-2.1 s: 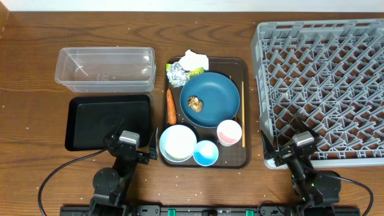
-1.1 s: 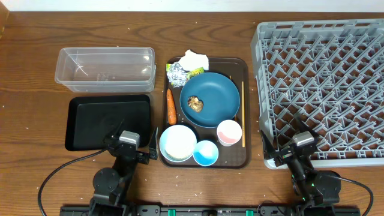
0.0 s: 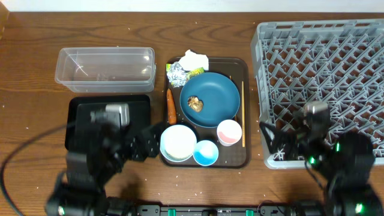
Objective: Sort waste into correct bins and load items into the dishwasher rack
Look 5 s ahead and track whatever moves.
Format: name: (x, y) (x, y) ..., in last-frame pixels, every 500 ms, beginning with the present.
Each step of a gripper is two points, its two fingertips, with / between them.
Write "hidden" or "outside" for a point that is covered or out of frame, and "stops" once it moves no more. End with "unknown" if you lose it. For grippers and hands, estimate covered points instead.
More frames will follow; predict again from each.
light blue cup: (206, 153) (206, 153) (206, 153) (207, 152) (193, 128) (207, 121) (220, 114) (283, 91) (319, 108) (339, 121) (340, 123)
robot's left gripper: (133, 123)/(162, 124) (165, 137)/(193, 135) (185, 142)/(206, 151) (195, 149)/(196, 149) (181, 126)/(182, 126) (205, 108)/(206, 108) (209, 110)/(210, 111) (209, 99)/(215, 106) stops
robot's right gripper: (261, 121)/(289, 112) (260, 102)/(287, 102) (274, 103)/(301, 112) (274, 105)/(300, 114) (272, 104)/(294, 111) (236, 116)/(240, 100) (220, 130)/(219, 114) (281, 100)/(294, 99) (341, 112)/(350, 126) (331, 117)/(338, 133) (332, 117)/(340, 133)

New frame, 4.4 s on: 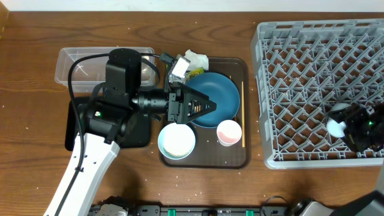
light blue cup: (339, 121) (340, 122) (339, 123) (337, 126) (334, 129) (333, 130) (333, 130) (333, 130) hidden hidden hidden
pink cup: (229, 133) (229, 133) (229, 133) (229, 133) (229, 133) (229, 133) (227, 134) (205, 101) (211, 109) (217, 114) (243, 103)
robot's left gripper: (209, 100)/(215, 106) (207, 100)/(215, 105) (206, 100)/(214, 105) (206, 99)/(214, 105) (203, 114)/(218, 119) (208, 123)/(223, 130) (217, 130)/(218, 130) (192, 98)/(193, 98) (205, 102)/(206, 102) (207, 106)/(208, 106) (198, 90)/(210, 99)
robot's right gripper: (331, 114)/(339, 133) (332, 117)/(340, 133) (331, 116)/(337, 134) (336, 113)/(336, 137) (341, 85)/(349, 104) (322, 87)/(336, 100) (322, 89)/(338, 103) (299, 94)/(314, 98) (242, 124)/(244, 102) (229, 129)/(227, 108) (242, 110)/(249, 99)

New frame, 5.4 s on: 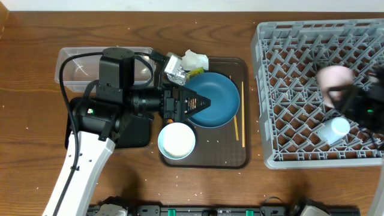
pink cup: (335, 85) (377, 118) (370, 121) (369, 124) stops
dark blue plate: (210, 100) (210, 100) (210, 100) (210, 100) (211, 100) (212, 100) (206, 99) (194, 97) (120, 108) (97, 106) (99, 103)
brown food scrap: hidden hidden (195, 104) (195, 104) (196, 104) (197, 104) (196, 104) (194, 101) (154, 116) hidden (141, 131)
robot's left gripper: (196, 96)/(209, 102) (185, 103)/(203, 106) (177, 106)/(198, 109) (169, 100)/(193, 103) (177, 99)/(187, 99) (183, 100)/(183, 100) (182, 105)/(184, 105) (157, 95)/(158, 95) (71, 123)/(72, 122) (85, 106)/(86, 106) (83, 99)/(84, 99)
robot's right gripper: (337, 92)/(349, 101) (377, 113)/(382, 129) (376, 110)/(378, 133) (334, 76)/(344, 88) (307, 88)/(323, 98) stops

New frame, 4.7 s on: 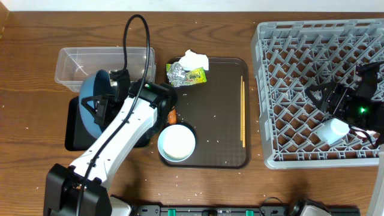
dark blue plate: (98, 104) (99, 102) (201, 90) (238, 107) (299, 59) hidden hidden hidden hidden hidden (371, 58)
robot's left gripper: (84, 100)/(85, 100) (87, 100)/(88, 100) (167, 85)/(168, 85) (201, 92)/(202, 92) (185, 87)/(220, 98) (167, 92)/(204, 106) (155, 100)/(192, 117) (152, 109)/(189, 124) stops
robot's right gripper: (307, 90)/(325, 100) (306, 90)/(324, 100) (264, 99)/(279, 90) (262, 92)/(263, 92) (343, 61)/(343, 61) outside outside outside outside (359, 27)/outside (299, 30)/(323, 15)

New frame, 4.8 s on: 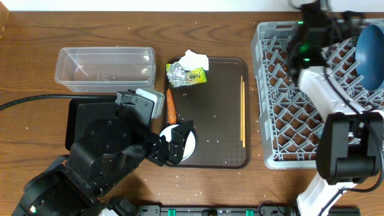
wooden chopstick: (241, 108) (241, 108) (241, 108) (241, 108) (241, 108) (240, 108) (238, 108) (236, 108) (232, 108) (237, 98) (254, 74)
robot's left gripper: (155, 107)/(191, 122) (146, 112)/(183, 125) (124, 120)/(163, 123) (134, 109)/(173, 112) (145, 101)/(181, 105) (129, 118)/(167, 123) stops
robot's right gripper: (331, 26)/(359, 14) (251, 58)/(272, 38) (200, 100)/(223, 93) (202, 85)/(224, 82) (233, 88)/(246, 88) (229, 109)/(239, 110) (235, 114)/(243, 115) (230, 114)/(242, 115) (229, 109)/(238, 110) (231, 112)/(231, 112) (259, 79)/(259, 79)

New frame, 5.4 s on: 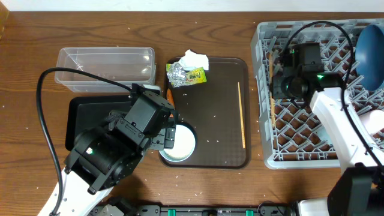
wooden chopstick: (241, 115) (241, 115) (239, 112) (237, 109) (234, 105) (234, 106) (234, 106) (242, 103) (279, 83) (276, 103) (274, 110)
robot's left gripper: (129, 119)/(166, 124) (129, 119)/(166, 124) (129, 119)/(166, 124) (129, 119)/(166, 124) (129, 119)/(167, 123) (129, 119)/(167, 123) (129, 119)/(167, 123) (129, 119)/(167, 123) (130, 119)/(167, 124) (141, 124)/(177, 130) (165, 132)/(191, 137)
robot's right gripper: (270, 87)/(281, 86) (235, 99)/(247, 98) (238, 111)/(239, 111) (237, 110)/(237, 110) (282, 85)/(282, 85) (231, 93)/(246, 91) (233, 103)/(240, 103) (232, 103)/(232, 103) (275, 75)/(275, 75) (276, 85)/(283, 85) (277, 79)/(285, 79)

